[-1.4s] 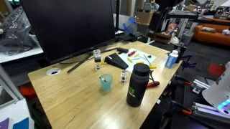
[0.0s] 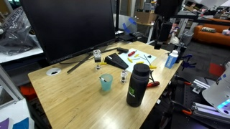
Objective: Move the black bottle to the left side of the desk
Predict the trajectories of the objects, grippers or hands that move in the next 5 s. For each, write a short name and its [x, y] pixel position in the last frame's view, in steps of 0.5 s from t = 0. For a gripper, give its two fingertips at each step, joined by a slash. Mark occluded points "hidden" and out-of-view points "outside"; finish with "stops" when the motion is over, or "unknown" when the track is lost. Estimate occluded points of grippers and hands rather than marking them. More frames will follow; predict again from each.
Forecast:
black bottle: [138, 85] [138, 85] [138, 85] [138, 85] [137, 85] [137, 85] [136, 85] [134, 83] [131, 80] [123, 79] [103, 81]
robot gripper: [155, 42]/[157, 49] [154, 48]/[162, 56] [154, 54]/[166, 63] [148, 62]/[160, 71] [144, 68]/[155, 76] [143, 71]/[152, 77] [143, 74]/[149, 78] [141, 72]/[147, 76] [139, 68]/[145, 71] [131, 66]/[137, 70] [110, 68]/[116, 73]

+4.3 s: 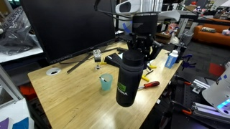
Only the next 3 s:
black bottle: [129, 78] [109, 81] [89, 83] [70, 85] [67, 84] stops
robot gripper: [138, 65]/[144, 69] [117, 68]/[123, 72] [96, 70]/[102, 74] [76, 72]/[82, 77] [72, 68]/[79, 73] [67, 53]/[76, 60] [67, 54]/[76, 61]

